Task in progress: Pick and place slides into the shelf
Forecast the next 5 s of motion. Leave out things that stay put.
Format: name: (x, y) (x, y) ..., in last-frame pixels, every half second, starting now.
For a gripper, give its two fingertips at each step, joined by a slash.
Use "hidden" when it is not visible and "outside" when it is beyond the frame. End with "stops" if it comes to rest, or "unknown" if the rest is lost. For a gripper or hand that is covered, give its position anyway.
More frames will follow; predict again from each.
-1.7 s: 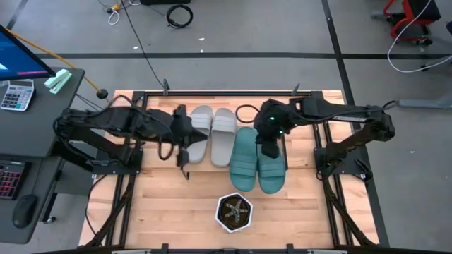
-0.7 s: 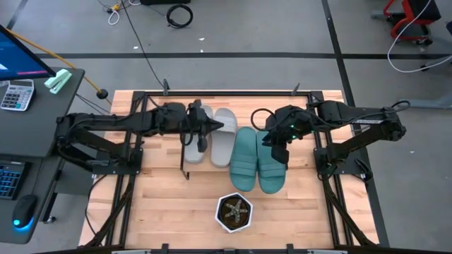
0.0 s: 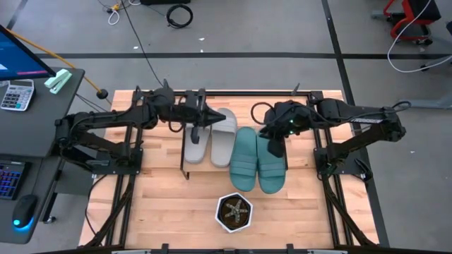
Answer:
robot's left gripper: (226, 118)/(226, 118) (208, 110)/(208, 110) (182, 107)/(182, 107) (170, 116)/(170, 116) (173, 127)/(173, 127) (178, 139)/(178, 139) (182, 146)/(182, 146) (182, 145)/(182, 147) (179, 142)/(179, 144) stops
robot's right gripper: (259, 137)/(260, 133) (256, 123)/(258, 120) (255, 117)/(256, 114) (254, 117)/(255, 114) (254, 122)/(255, 119) (257, 129)/(258, 128) (267, 124)/(267, 124) (273, 123)/(273, 122) (285, 133)/(285, 132) (295, 138)/(295, 137) (300, 138)/(300, 138)

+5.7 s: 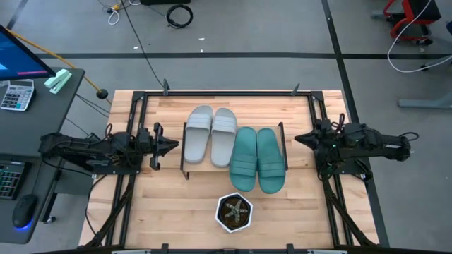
robot's right gripper: (295, 138)/(295, 138) (286, 138)/(286, 138) (289, 133)/(289, 133) (289, 134)/(289, 134) (284, 140)/(284, 140) (283, 144)/(283, 144) (283, 143)/(283, 143) (284, 140)/(284, 140) (282, 144)/(282, 144) stops

